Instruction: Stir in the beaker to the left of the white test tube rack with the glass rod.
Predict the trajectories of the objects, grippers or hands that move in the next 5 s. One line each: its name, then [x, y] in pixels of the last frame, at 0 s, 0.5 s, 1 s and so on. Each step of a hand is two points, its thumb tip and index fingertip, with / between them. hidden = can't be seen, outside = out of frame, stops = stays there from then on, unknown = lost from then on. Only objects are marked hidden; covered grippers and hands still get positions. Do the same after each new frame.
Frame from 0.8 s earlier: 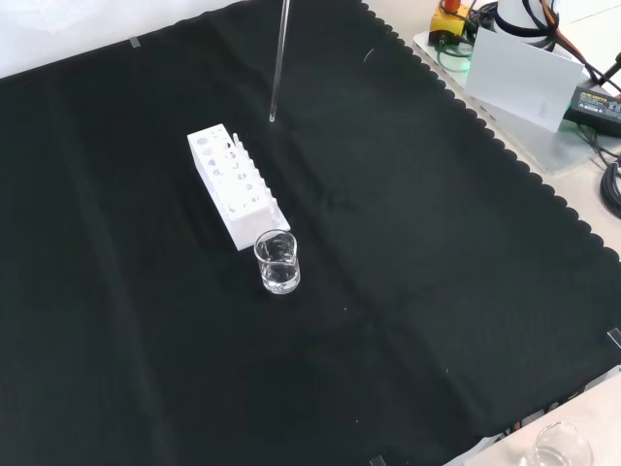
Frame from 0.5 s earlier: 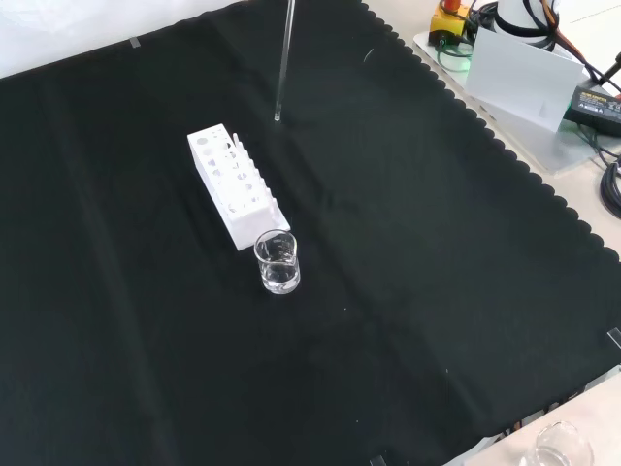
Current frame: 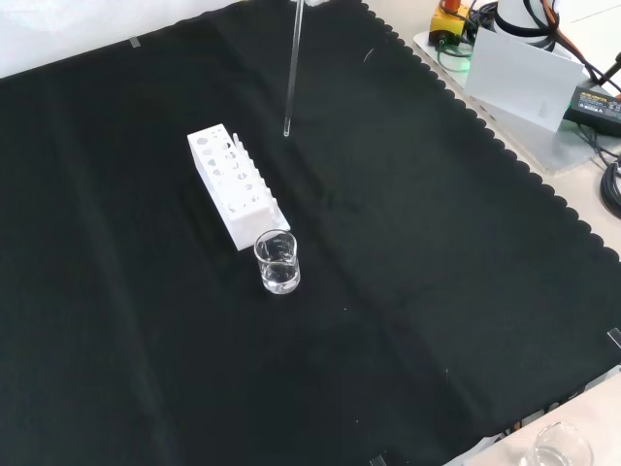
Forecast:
glass stirring rod: [296, 45] [307, 75] [308, 100] [308, 124] [295, 143] [279, 152] [270, 159] [268, 172] [273, 184] [282, 196] [278, 208]
white five-fingered robot hand: [307, 0]/[298, 0] [317, 16]/[308, 19] [318, 42]/[309, 46] [316, 68]/[307, 73] [303, 89]/[294, 94] [285, 99]/[277, 104] [275, 109]/[266, 114] [272, 126]/[263, 131] [277, 140]/[269, 145] [286, 156]/[278, 162] [282, 170]/[273, 176]

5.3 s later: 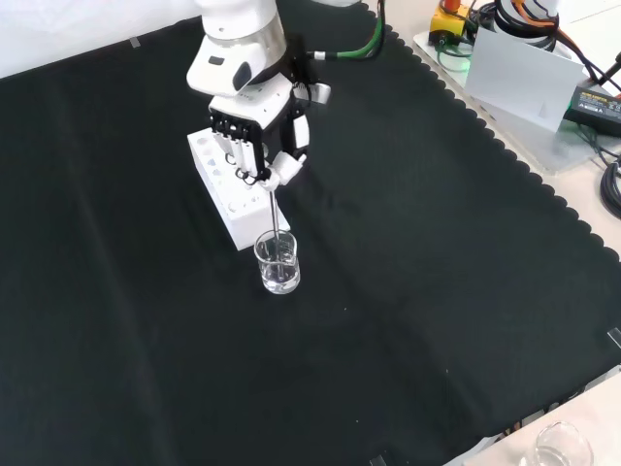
glass stirring rod: [274, 215] [264, 209] [271, 207] [277, 212] [268, 211] [266, 203] [277, 198] [282, 205] [268, 209] [267, 193] [286, 195]
white five-fingered robot hand: [277, 179]/[269, 184] [265, 171]/[257, 177] [272, 168]/[264, 174] [279, 176]/[271, 182] [271, 174]/[263, 180] [269, 163]/[260, 169] [281, 157]/[273, 163] [286, 166]/[278, 172] [272, 171]/[263, 177] [271, 151]/[262, 157] [291, 154]/[283, 159]

